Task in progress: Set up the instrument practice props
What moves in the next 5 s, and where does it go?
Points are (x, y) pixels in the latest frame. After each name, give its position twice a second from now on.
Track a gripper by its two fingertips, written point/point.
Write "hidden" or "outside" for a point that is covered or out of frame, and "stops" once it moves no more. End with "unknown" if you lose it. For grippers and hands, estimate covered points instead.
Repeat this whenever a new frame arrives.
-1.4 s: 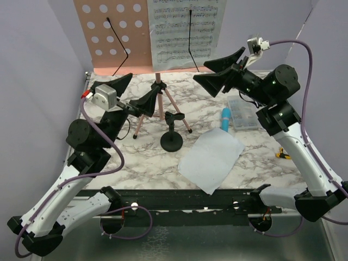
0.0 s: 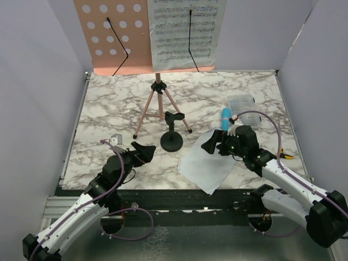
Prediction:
sheet music page: (211, 160) (211, 160) (211, 160) (211, 160) (200, 160) (200, 160) (202, 153) (214, 141) (230, 127) (227, 132) (213, 151)
robot's left gripper: (141, 150)/(154, 146) (143, 148)/(159, 145) (147, 146)/(164, 143) (147, 144)/(164, 142) (146, 141)/(163, 139) (146, 140)/(162, 138) (145, 138)/(161, 137) (144, 134)/(160, 133) (144, 131)/(160, 131) (144, 132)/(160, 132) (144, 134)/(160, 134)
robot's right gripper: (202, 145)/(216, 146) (213, 142)/(228, 148) (225, 143)/(238, 153) (224, 147)/(236, 159) (216, 147)/(225, 154) (212, 149)/(216, 153) (213, 143)/(213, 143) (220, 132)/(221, 132) (235, 115)/(235, 115) (224, 125)/(225, 125) (202, 148)/(206, 148)

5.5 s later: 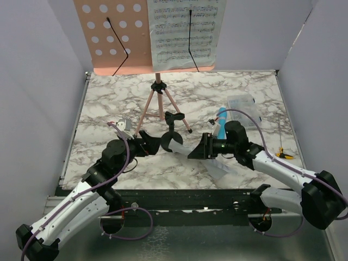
sheet music page: (204, 160) (197, 169) (202, 172) (202, 172) (202, 172) (201, 170) (198, 163) (193, 161) (192, 162) (193, 158) (192, 151)
robot's left gripper: (146, 139)/(162, 139) (150, 151)/(164, 149) (151, 164)/(165, 159) (159, 164)/(171, 161) (171, 160)/(178, 160) (178, 156)/(178, 156) (182, 147)/(182, 147) (183, 146)/(183, 146) (184, 148)/(184, 148) (181, 143)/(181, 143) (165, 122)/(176, 131)
robot's right gripper: (188, 157)/(193, 157) (183, 160)/(188, 161) (185, 161)/(193, 160) (191, 163)/(200, 163) (193, 159)/(202, 158) (195, 157)/(206, 155) (200, 147)/(210, 141) (204, 146)/(214, 136) (199, 153)/(207, 140) (199, 153)/(199, 151) (200, 146)/(200, 146)

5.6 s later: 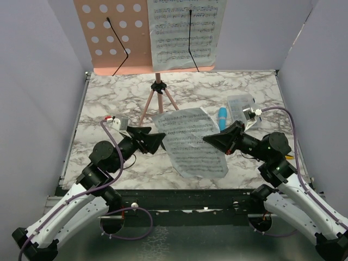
sheet music page: (191, 142) (191, 142) (191, 142) (191, 143) (191, 152) (191, 171) (187, 175) (185, 176) (185, 175) (184, 174) (188, 156)
robot's left gripper: (152, 128)/(165, 133) (165, 136)/(172, 145) (170, 139)/(175, 148) (170, 139)/(174, 148) (151, 133)/(163, 142) (165, 141)/(175, 151) (176, 158)/(176, 158) (175, 159)/(175, 159) (175, 158)/(175, 158) (174, 158)/(174, 158) (159, 139)/(171, 150)
robot's right gripper: (204, 137)/(204, 136) (208, 136)/(208, 135) (206, 137)/(206, 137) (205, 138)/(205, 138) (196, 146)/(196, 146) (190, 160)/(190, 160) (188, 164)/(188, 163) (187, 162)/(187, 162) (187, 161)/(187, 161) (187, 161)/(187, 161) (191, 150)/(191, 149)

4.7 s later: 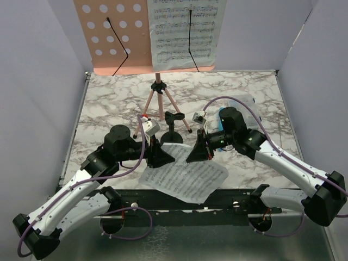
sheet music page: (184, 174) (189, 145) (186, 133) (181, 137) (179, 138) (178, 138) (181, 135) (189, 109) (187, 73) (184, 61) (182, 61)
robot's left gripper: (173, 155)/(175, 159) (142, 129)/(159, 138) (156, 134)/(167, 146) (172, 142)/(172, 143) (169, 144)/(169, 144) (171, 146)/(171, 146) (166, 138)/(171, 151) (149, 111)/(164, 122) (131, 76)/(153, 82) (114, 56)/(139, 57) (124, 53)/(148, 54)
robot's right gripper: (187, 160)/(187, 160) (198, 137)/(198, 137) (201, 129)/(201, 129) (198, 131)/(198, 131) (194, 144)/(196, 136) (191, 149)/(191, 145) (192, 145)/(192, 145) (196, 122)/(196, 122) (197, 86)/(197, 85) (186, 78)/(186, 77) (181, 76)/(181, 76)

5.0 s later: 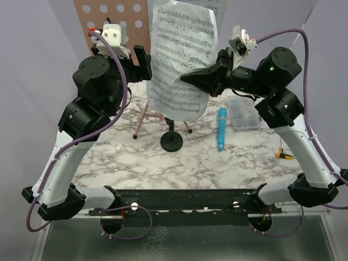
sheet music page: (182, 61) (174, 61) (172, 60) (173, 49) (175, 39) (176, 32) (168, 25) (159, 22) (149, 24) (129, 30) (126, 36)
robot's left gripper: (124, 53)/(148, 54) (111, 49)/(129, 49) (129, 52)/(139, 53) (125, 49)/(130, 50) (125, 50)/(128, 51) (128, 50)/(128, 50) (127, 52)/(127, 52) (126, 54)/(126, 54) (127, 54)/(127, 54) stops
robot's right gripper: (181, 76)/(181, 76) (184, 81)/(184, 80) (186, 76)/(186, 76) (189, 59)/(189, 58) (182, 51)/(182, 50) (183, 42)/(183, 42) (174, 34)/(175, 33) (167, 26)/(168, 25) (156, 30)/(157, 30) (136, 41)/(137, 40) (130, 53)/(135, 46)

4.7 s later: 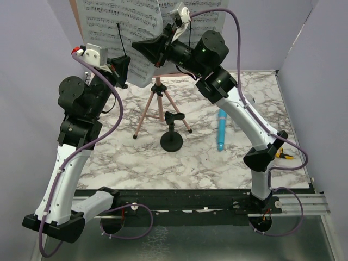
sheet music page: (120, 36) (130, 36) (142, 42) (132, 41) (126, 40) (125, 37) (124, 36) (122, 34) (117, 32) (114, 32) (111, 33)
robot's left gripper: (128, 56)/(128, 56) (128, 57)/(128, 57) (127, 57)/(127, 57) (130, 58)/(130, 58) (130, 59)/(135, 61) (128, 60)/(136, 63) (119, 56)/(127, 58) (126, 54)/(130, 55) (128, 53)/(128, 53) (128, 53)/(130, 54) (121, 53)/(131, 56)
robot's right gripper: (131, 45)/(132, 44) (133, 57)/(139, 50) (150, 49)/(152, 45) (144, 42)/(144, 42) (134, 50)/(136, 46) (141, 67)/(145, 62) (146, 56)/(146, 56) (148, 50)/(148, 50) (145, 48)/(145, 47) (140, 47)/(141, 47) (137, 55)/(141, 50)

